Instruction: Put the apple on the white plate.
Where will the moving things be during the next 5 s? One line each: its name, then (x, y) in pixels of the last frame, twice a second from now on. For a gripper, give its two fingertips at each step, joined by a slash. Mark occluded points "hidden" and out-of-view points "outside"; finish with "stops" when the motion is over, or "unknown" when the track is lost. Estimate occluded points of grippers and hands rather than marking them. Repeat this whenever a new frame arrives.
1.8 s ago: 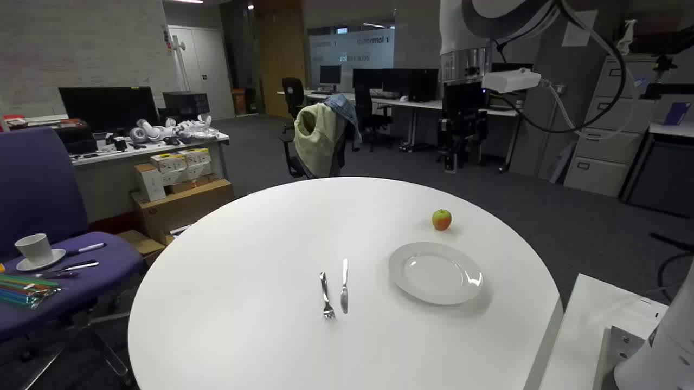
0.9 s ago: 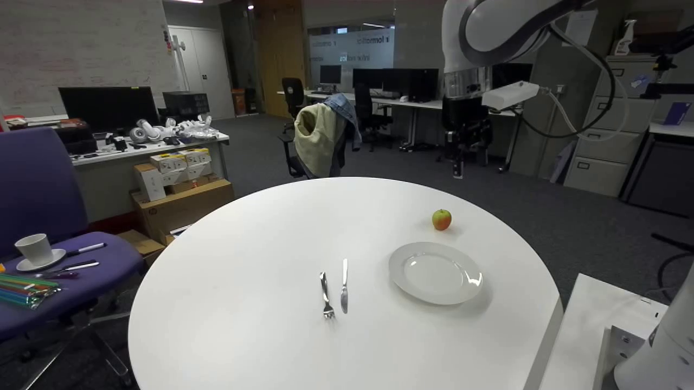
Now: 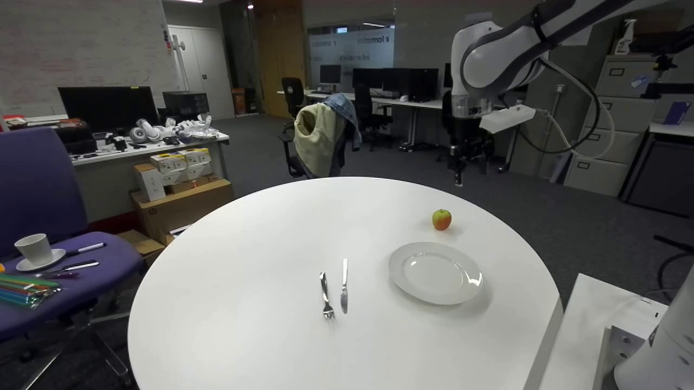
gripper: (482, 174)/(460, 185) (473, 180)/(451, 191) (479, 194)/(456, 201) (480, 191)/(458, 197) (480, 191)/(457, 197) (475, 195)/(453, 202) (459, 203)/(438, 206) (445, 195)/(426, 192) (451, 198)/(431, 196) (452, 207)/(432, 207) (452, 214)/(432, 215)

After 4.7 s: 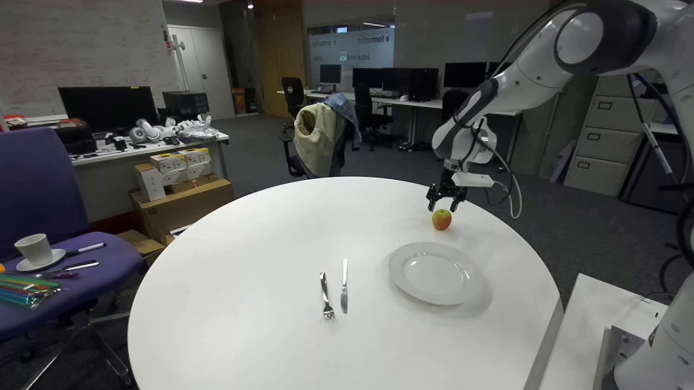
red-green apple: (441, 220) (441, 220) (441, 220) (442, 220) (442, 219) (435, 207) (428, 200) (419, 213) (419, 230) (417, 243) (423, 244)
gripper: (452, 211)/(432, 211) (452, 213)/(433, 215) (454, 213)/(435, 215) (453, 216)/(434, 219) (450, 218)/(435, 220) (442, 205)/(427, 207) (436, 200)/(420, 202) (425, 209)/(409, 211) (426, 228)/(409, 232) (424, 241)/(407, 247) (429, 240)/(413, 247)

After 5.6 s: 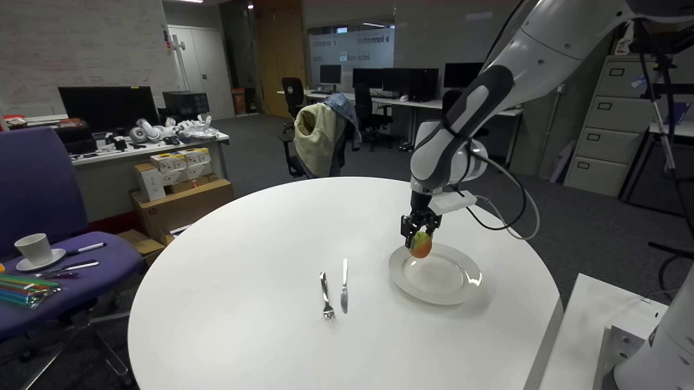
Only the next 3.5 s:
red-green apple: (421, 245) (422, 256) (426, 262) (430, 264) (435, 266) (438, 268) stops
gripper: (426, 242)/(410, 248) (427, 254)/(411, 260) (432, 258)/(415, 265) (436, 259)/(420, 266) (440, 261)/(423, 268) (445, 263)/(427, 270) (449, 261)/(427, 270) (442, 237)/(420, 245)

